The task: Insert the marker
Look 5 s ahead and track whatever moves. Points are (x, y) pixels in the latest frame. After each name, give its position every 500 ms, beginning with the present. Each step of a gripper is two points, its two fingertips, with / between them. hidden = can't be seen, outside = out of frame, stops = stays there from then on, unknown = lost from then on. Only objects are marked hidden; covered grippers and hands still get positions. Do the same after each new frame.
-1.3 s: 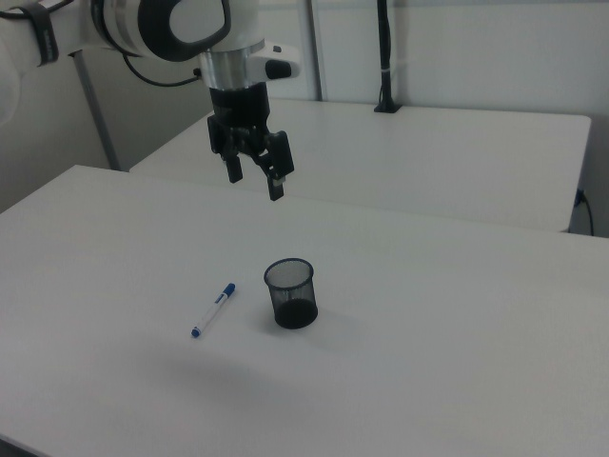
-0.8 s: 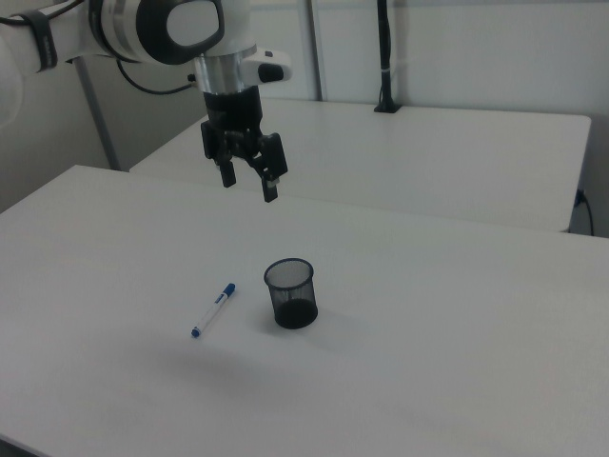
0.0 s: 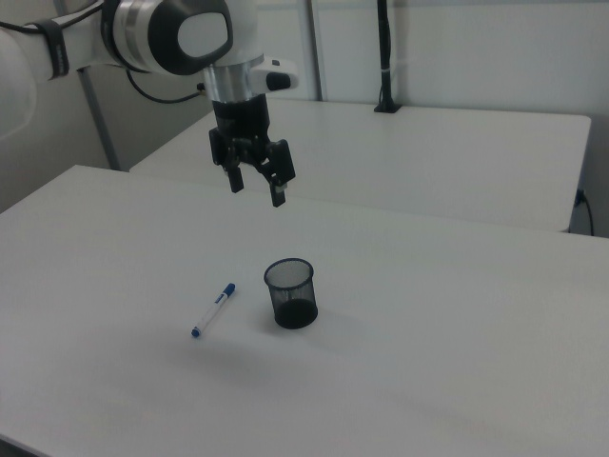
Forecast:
blue and white marker: (213, 310) (213, 310) (213, 310) (213, 310) (214, 310) (217, 310) (230, 297) (255, 267) (280, 238) (294, 237) (295, 257)
gripper: (280, 203)/(242, 191) (288, 213)/(250, 202) (275, 245)/(237, 236) (249, 265)/(212, 260) (233, 290)/(209, 289) (234, 300)/(218, 300) (230, 300)/(223, 300) (233, 238)/(226, 238) (284, 198)/(277, 197) (310, 223)/(304, 220) (315, 240)/(310, 237)

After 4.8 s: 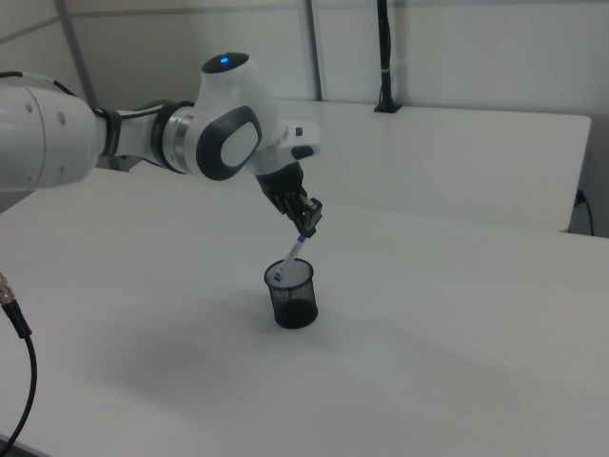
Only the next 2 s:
blue and white marker: (295, 249) (296, 266) (297, 282) stops
gripper: (312, 234)/(306, 231) (316, 242)/(309, 238) (308, 247)/(285, 236) (245, 216)/(211, 203) (241, 210)/(206, 198)

